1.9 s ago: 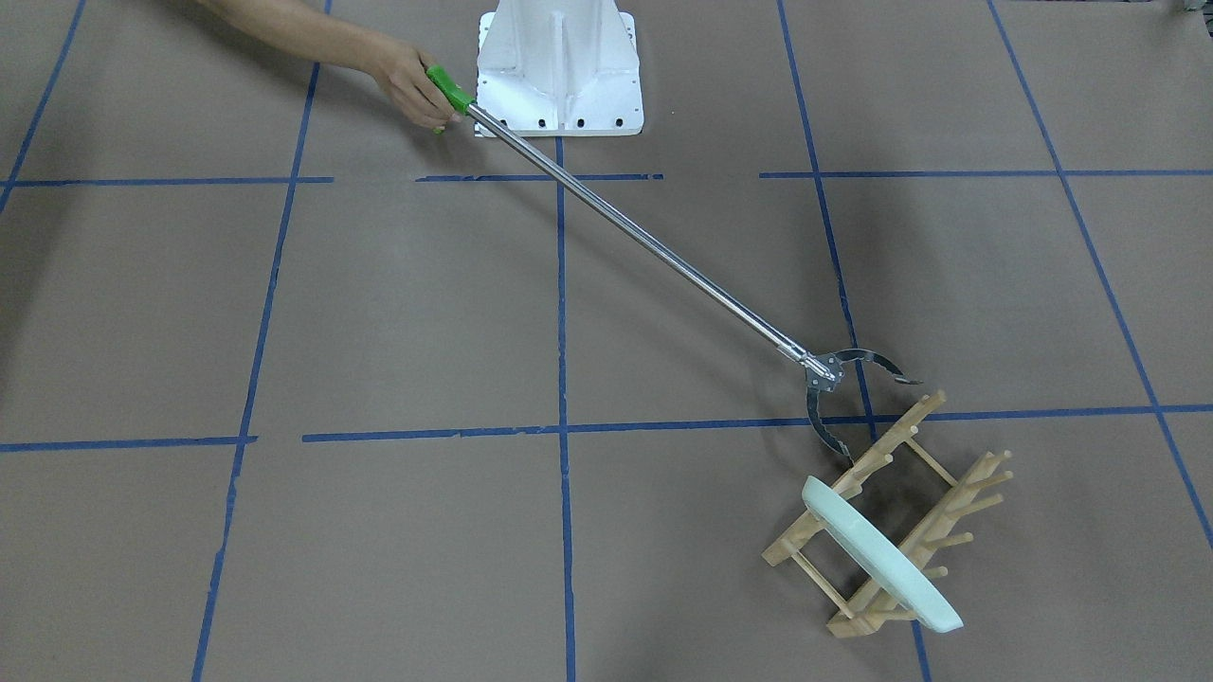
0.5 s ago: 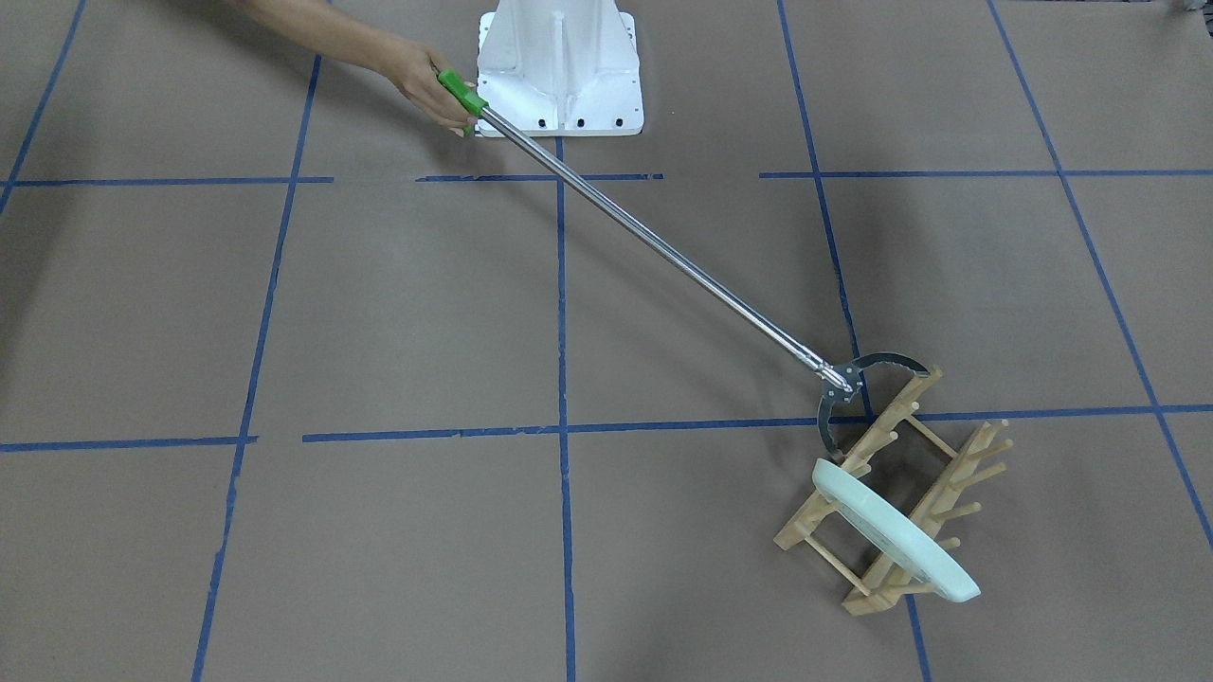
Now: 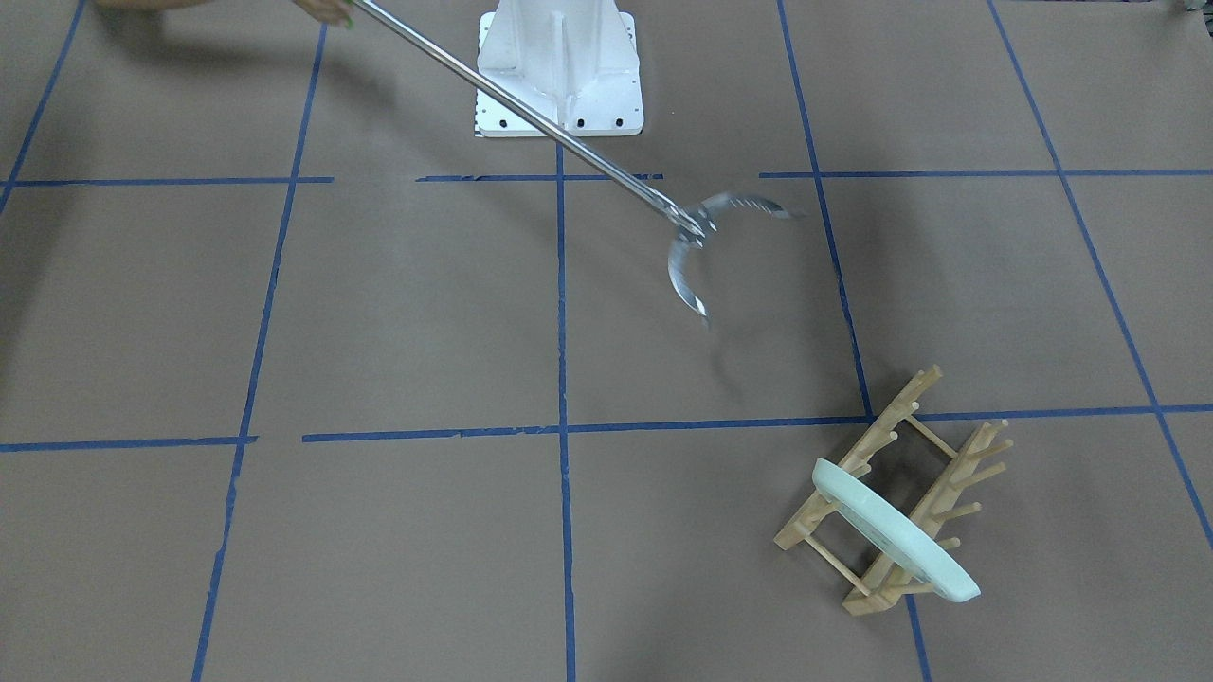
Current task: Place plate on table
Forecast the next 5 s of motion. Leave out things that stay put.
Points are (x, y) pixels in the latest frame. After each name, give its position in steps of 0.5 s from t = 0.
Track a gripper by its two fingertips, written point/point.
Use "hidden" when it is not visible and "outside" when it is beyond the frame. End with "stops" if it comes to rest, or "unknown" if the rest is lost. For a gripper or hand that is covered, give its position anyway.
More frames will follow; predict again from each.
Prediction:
pale green plate: (895, 530) (895, 530) (895, 530) (895, 530) (895, 530) (895, 530) (895, 530) (895, 530) (896, 530) (911, 527) (882, 464)
robot's left gripper: outside outside outside outside/(1208, 365) (1154, 451)/(1143, 469) (1037, 522)/(1045, 551) (975, 516)/(980, 546) (925, 527)/(922, 557) (908, 543)/(905, 557) (915, 535)/(914, 536) (916, 451)/(916, 451)

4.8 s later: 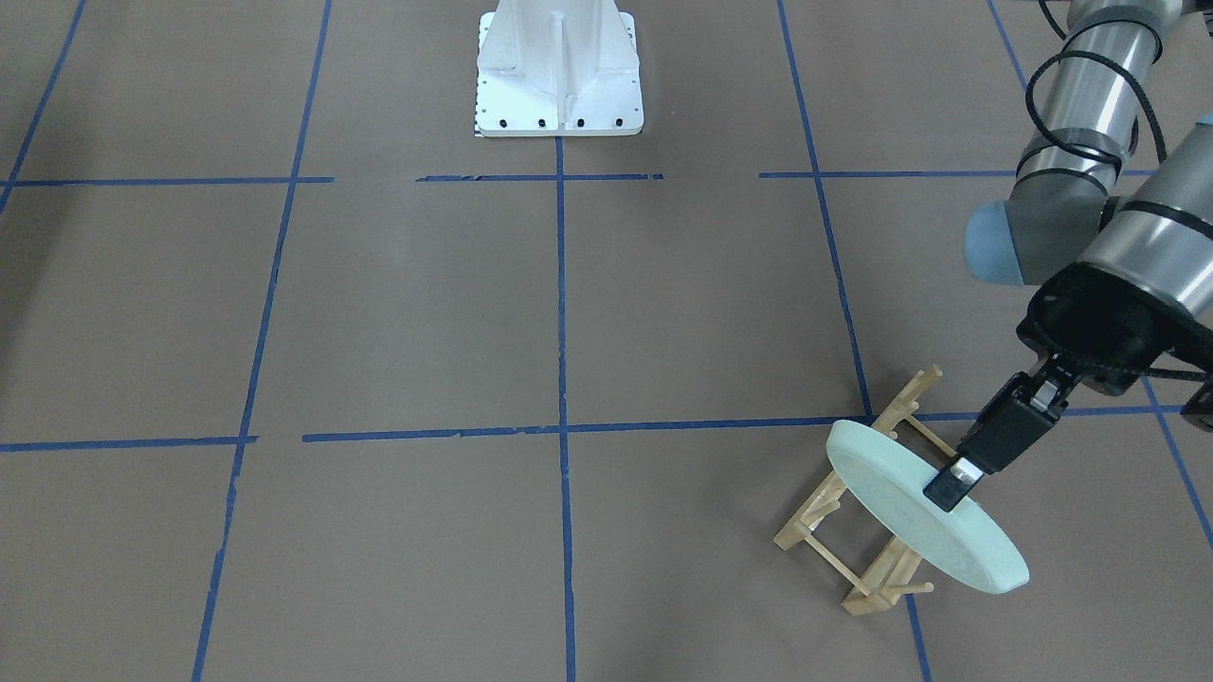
pale green plate: (927, 506) (821, 407) (724, 313) (722, 269) (711, 263) stops
robot's left gripper: (934, 502)/(934, 503) (835, 364)/(834, 364) (688, 328)/(687, 328) (666, 299)/(664, 300) (659, 291)/(656, 293) (719, 330)/(667, 351) (1043, 372)/(954, 388) outside outside outside outside

